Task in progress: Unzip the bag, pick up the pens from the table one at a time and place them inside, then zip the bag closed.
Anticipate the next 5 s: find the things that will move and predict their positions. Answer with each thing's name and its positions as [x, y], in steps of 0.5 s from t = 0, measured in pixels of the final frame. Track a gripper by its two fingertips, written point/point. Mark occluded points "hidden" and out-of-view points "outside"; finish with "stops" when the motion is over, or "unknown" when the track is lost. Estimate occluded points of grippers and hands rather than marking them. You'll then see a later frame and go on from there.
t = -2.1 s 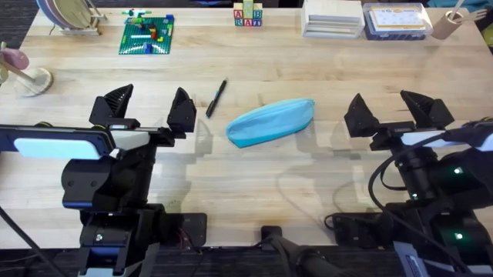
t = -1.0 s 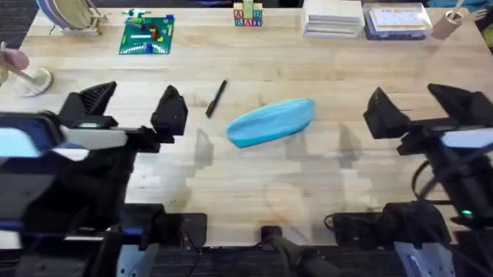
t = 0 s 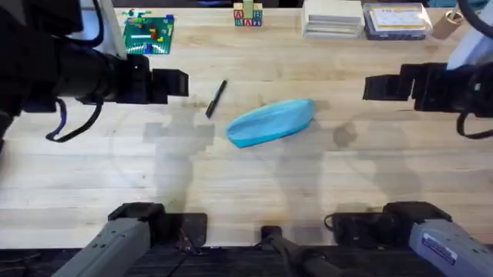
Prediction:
robot's left gripper: [129, 88]/[175, 88] [134, 89]/[179, 91] [175, 76]/[206, 99] [204, 74]/[219, 117] [217, 91]/[225, 121] [237, 105]/[238, 136] [237, 104]/[238, 136] [238, 101]/[239, 133] [238, 102]/[239, 134] [239, 117]/[239, 117] [239, 117]/[239, 117]
robot's right gripper: [370, 90]/[415, 92] [368, 92]/[412, 94] [368, 92]/[412, 94] [368, 92]/[412, 94] [368, 92]/[412, 94] [368, 92]/[412, 94] [368, 92]/[412, 94] [368, 92]/[412, 94] [368, 92]/[412, 94] [368, 92]/[412, 94] [368, 88]/[409, 100]

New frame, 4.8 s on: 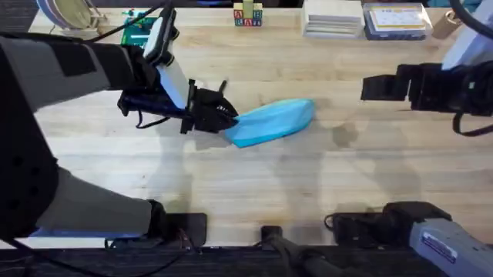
robot's right gripper: [368, 92]/[412, 95] [345, 86]/[377, 106] [317, 91]/[345, 111] [309, 91]/[334, 113] [303, 90]/[327, 112] [305, 96]/[320, 110] [308, 98]/[314, 104] [311, 100]/[311, 100] [319, 88]/[320, 88] [317, 88]/[317, 88] [312, 83]/[312, 83]

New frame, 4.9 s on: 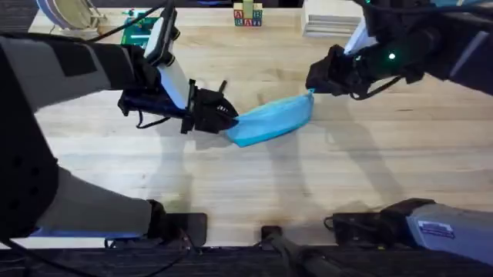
robot's right gripper: [311, 86]/[312, 86] [307, 83]/[307, 83] [295, 88]/[295, 88] [282, 96]/[282, 96] [269, 99]/[269, 99] [261, 101]/[261, 101] [248, 102]/[248, 102] [244, 103]/[244, 103] [235, 106]/[236, 106] [210, 105]/[244, 111] [210, 105]/[246, 107]

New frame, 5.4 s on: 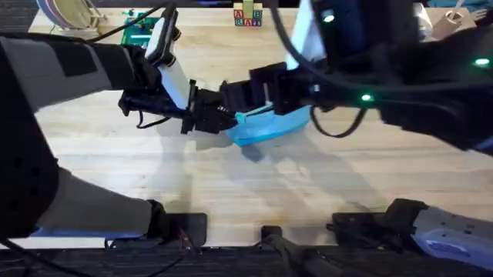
robot's left gripper: [239, 118]/[239, 118] [239, 103]/[240, 135] [228, 105]/[230, 135] [205, 81]/[213, 122] [187, 86]/[205, 136] [178, 108]/[200, 156] [174, 110]/[200, 154] stops
robot's right gripper: [231, 92]/[269, 82] [278, 79]/[317, 57] [322, 70]/[323, 69] [334, 81]/[335, 81] [340, 84]/[340, 84] [325, 94]/[325, 94] [312, 96]/[312, 96] [302, 103]/[302, 102] [299, 109]/[299, 107] [298, 122]/[301, 91] [307, 100]/[323, 60]

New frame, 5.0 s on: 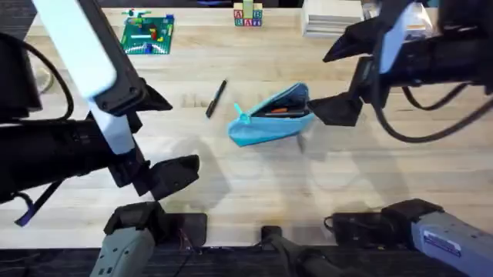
black pen: [216, 99] [216, 99] [216, 99] [216, 99] [216, 99] [216, 99] [216, 99] [216, 99] [216, 99] [214, 88] [211, 70]
robot's left gripper: [173, 109]/[200, 153] [162, 95]/[197, 132] [160, 98]/[197, 116] [166, 97]/[199, 106] [180, 75]/[212, 86] [198, 79]/[227, 91] [207, 83]/[234, 95] [209, 79]/[236, 90] [209, 87]/[235, 96] [220, 92]/[220, 92] [220, 90]/[220, 91]
robot's right gripper: [307, 100]/[323, 60] [325, 100]/[355, 67] [352, 121]/[391, 89] [355, 135]/[394, 107] stops

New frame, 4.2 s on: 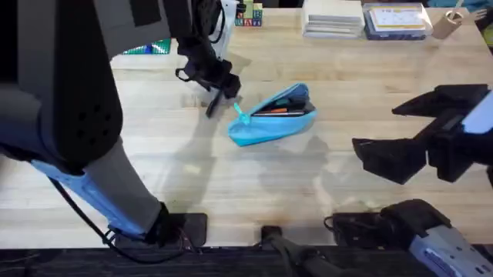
black pen: [216, 99] [213, 81] [209, 63] [206, 45] [227, 42] [264, 56] [285, 69] [287, 86] [284, 97] [282, 102] [280, 104]
robot's left gripper: [213, 89]/[229, 95] [220, 92]/[220, 92] [220, 80]/[220, 80] [211, 37]/[211, 37] [236, 33]/[236, 33] [274, 52]/[275, 52] [296, 59]/[296, 60] [297, 81]/[297, 81] [293, 93]/[293, 93] [292, 96]/[293, 96] [289, 104]/[289, 104]

